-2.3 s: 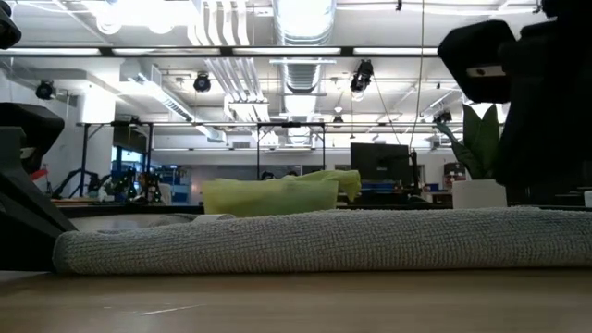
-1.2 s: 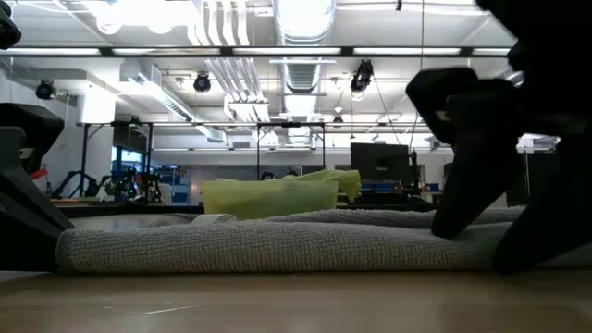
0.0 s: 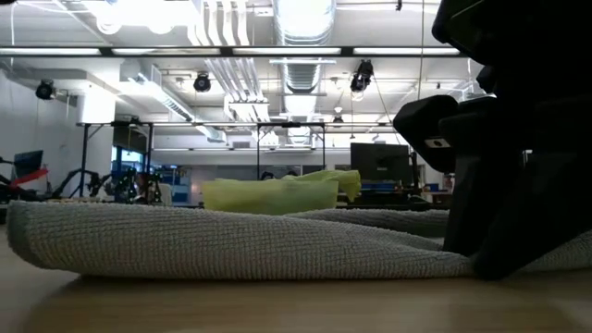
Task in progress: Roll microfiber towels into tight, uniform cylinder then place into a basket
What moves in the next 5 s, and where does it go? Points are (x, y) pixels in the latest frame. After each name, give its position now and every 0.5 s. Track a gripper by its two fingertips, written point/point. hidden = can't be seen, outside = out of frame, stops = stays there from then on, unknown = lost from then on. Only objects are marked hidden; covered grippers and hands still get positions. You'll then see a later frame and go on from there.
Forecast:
gray microfiber towel: (310, 243) (310, 245) (302, 246) (298, 258) (296, 265) (296, 264) (296, 262) (296, 262) (296, 262) (296, 263) (297, 272)
robot's left gripper: outside (115, 157)/(115, 157) (157, 119)/(113, 161) (132, 101)/outside (179, 219)/(55, 331) (189, 237)/(139, 298) (130, 230)/(73, 267) (167, 177)/(114, 200) (201, 76)/(154, 89) (151, 108)/(67, 82) (137, 262)/(67, 291)
robot's right gripper: (492, 297)/(468, 286) (483, 273)/(472, 270) (536, 240)/(535, 240) (539, 210)/(538, 211) (532, 251)/(532, 251) (554, 245)/(553, 245) (576, 250)/(575, 250) (584, 263)/(584, 263) (583, 264)/(582, 265) (584, 267)/(584, 267) (588, 275)/(587, 275)

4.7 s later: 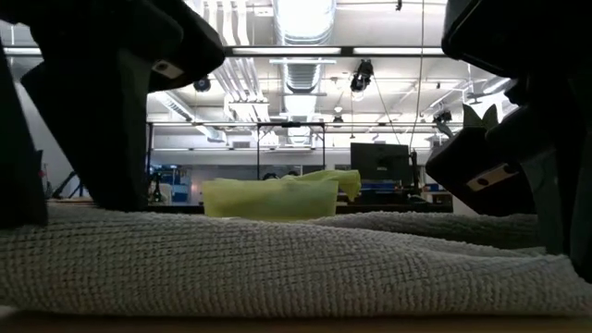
gray microfiber towel: (296, 264) (305, 269) (317, 265) (307, 262) (296, 255) (294, 261) (292, 267) (282, 255) (278, 249) (259, 227) (259, 253)
robot's left gripper: (144, 181)/(78, 183) (155, 307)/outside (134, 272)/(131, 273) (95, 268)/(94, 268) (100, 190)/(100, 190) (135, 157)/(135, 157) (137, 226)/(137, 226) (139, 186)/(139, 186) (126, 174)/(126, 174) outside outside
robot's right gripper: (587, 273)/(587, 273) (588, 275)/(588, 275) outside outside outside outside/(529, 130) outside/(493, 179) outside/(553, 286) (587, 331)/(582, 329) outside outside

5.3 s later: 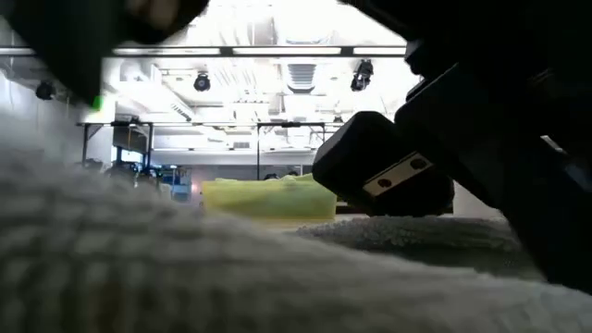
gray microfiber towel: (259, 268) (287, 262) (291, 199) (291, 208) (293, 217) (295, 225) (296, 236) (300, 253) (301, 266) stops
robot's left gripper: (109, 90)/outside outside (131, 148)/(27, 214) (205, 70)/(149, 116) (222, 172)/(194, 209) (219, 134)/(187, 167) (248, 114)/(227, 142) (194, 240)/(138, 280) (184, 247)/(127, 288) (172, 258)/(114, 301) (166, 261)/(107, 305)
robot's right gripper: outside (434, 277)/(434, 278) (379, 180)/(379, 180) (379, 221)/(379, 221) (414, 230)/(413, 230) (423, 232)/(422, 232) (451, 257)/(451, 257) (480, 270)/(480, 270) (545, 252)/(505, 262) outside/(521, 222) outside

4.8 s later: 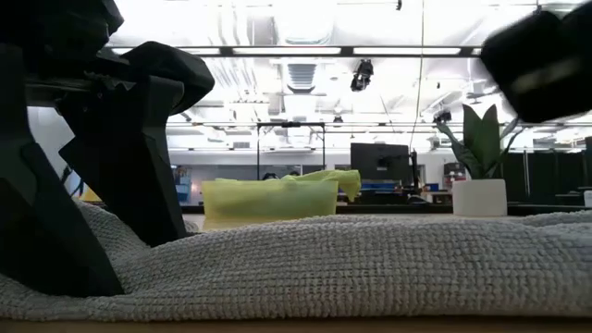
robot's left gripper: (165, 262)/(106, 306) (171, 256)/(114, 300) (173, 254)/(118, 297) (174, 253)/(118, 297) (137, 245)/(64, 289) (89, 205)/outside (166, 0)/outside (132, 201)/(25, 249) (142, 172)/(78, 196) outside (6, 139)/outside

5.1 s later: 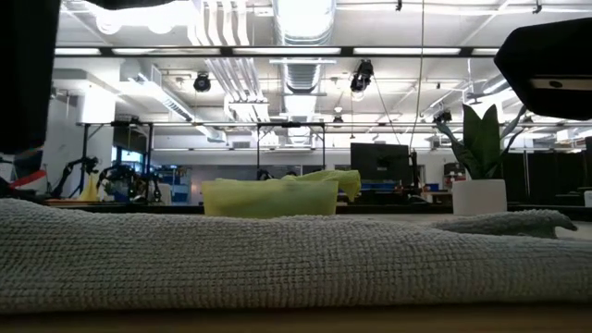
gray microfiber towel: (296, 261) (296, 261) (296, 261) (296, 261) (303, 262) (305, 262) (308, 259) (309, 257) (302, 253) (296, 244) (296, 255)
robot's left gripper: (53, 114)/(16, 112) (99, 211)/(66, 223) (139, 194)/(47, 229) (149, 258)/(44, 331) (114, 259)/(110, 262) (107, 265)/(106, 266) (107, 262)/(106, 262) (107, 261)/(106, 262) (111, 196)/(111, 196) (68, 186)/(67, 186) (53, 200)/(52, 201)

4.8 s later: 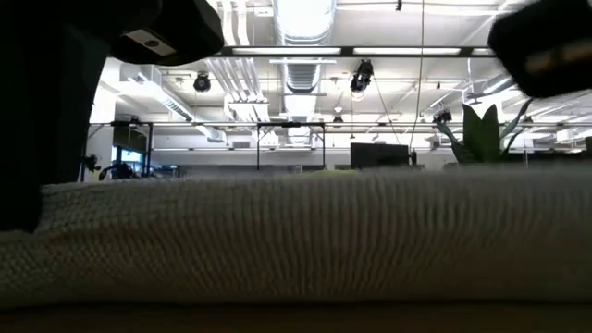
gray microfiber towel: (296, 239) (296, 279) (296, 272) (305, 252) (305, 240) (319, 232) (338, 261) (348, 254) (359, 248) stops
robot's left gripper: (56, 186)/(54, 186) outside (9, 201)/(7, 201) (21, 219)/(20, 219) (103, 191)/(102, 191) (168, 149)/(168, 149) (177, 255)/(177, 255) (200, 266)/(200, 267) (219, 268)/(219, 268) (224, 265)/(224, 266) (225, 265)/(225, 265)
robot's right gripper: outside outside outside outside outside outside outside outside outside outside/(528, 200) (534, 308)/(488, 266)

